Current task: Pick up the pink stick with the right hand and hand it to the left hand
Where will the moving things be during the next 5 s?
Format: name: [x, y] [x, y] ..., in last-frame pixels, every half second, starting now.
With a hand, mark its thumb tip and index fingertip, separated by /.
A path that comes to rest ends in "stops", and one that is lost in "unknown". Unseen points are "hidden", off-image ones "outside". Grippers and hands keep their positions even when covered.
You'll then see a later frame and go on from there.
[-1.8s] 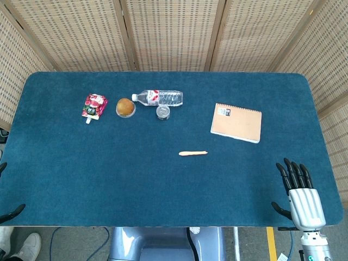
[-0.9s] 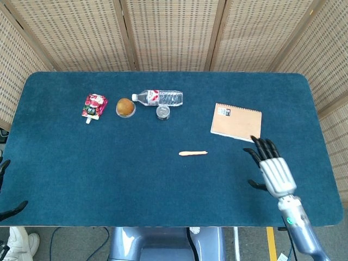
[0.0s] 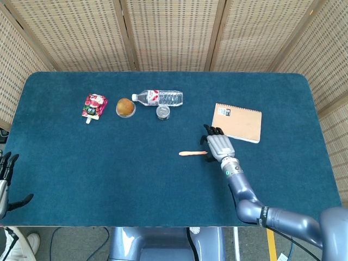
pink stick: [193, 153] [193, 153] [193, 153] [193, 154] [190, 155] [178, 156] [162, 155] [152, 156] [145, 158] stops
left robot hand: [33, 195]/[18, 155] [34, 195]/[20, 155] [33, 194]/[18, 155] [33, 194]/[18, 155] [34, 193]/[20, 154] [39, 184]/[30, 143] [62, 165]/[64, 135] [94, 161]/[99, 140] [123, 161]/[130, 147] [137, 162]/[144, 150] [142, 162]/[148, 152]
right robot hand: [206, 160]/[201, 144] [202, 157]/[199, 147] [199, 157]/[197, 150] [198, 157]/[196, 152] [196, 157]/[194, 153] [184, 158]/[183, 154] [168, 157]/[167, 153] [158, 159]/[158, 154] [152, 161]/[151, 156] stops

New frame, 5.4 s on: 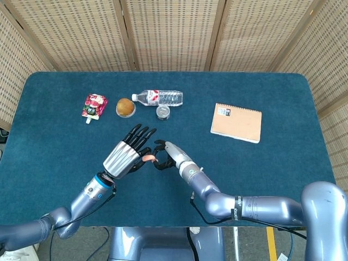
pink stick: [149, 158] [150, 158] [150, 157] [151, 156] [151, 157] [153, 157] [154, 158] [155, 157] [156, 156] [157, 155] [154, 150]
left robot hand: [145, 161]/[151, 152] [147, 161]/[152, 153] [144, 160]/[150, 151] [144, 161]/[151, 151] [147, 161]/[155, 153] [150, 160]/[156, 153] [152, 159]/[156, 153] [153, 158]/[157, 152] [154, 156]/[157, 151] [153, 154]/[155, 150] [143, 145]/[144, 141]
right robot hand: [154, 163]/[153, 157] [155, 163]/[154, 158] [156, 162]/[155, 157] [156, 162]/[155, 158] [156, 163]/[155, 158] [157, 163]/[156, 158] [158, 163]/[158, 158] [159, 162]/[158, 158] [160, 162]/[159, 157] [161, 162]/[161, 157] [165, 159]/[165, 155]

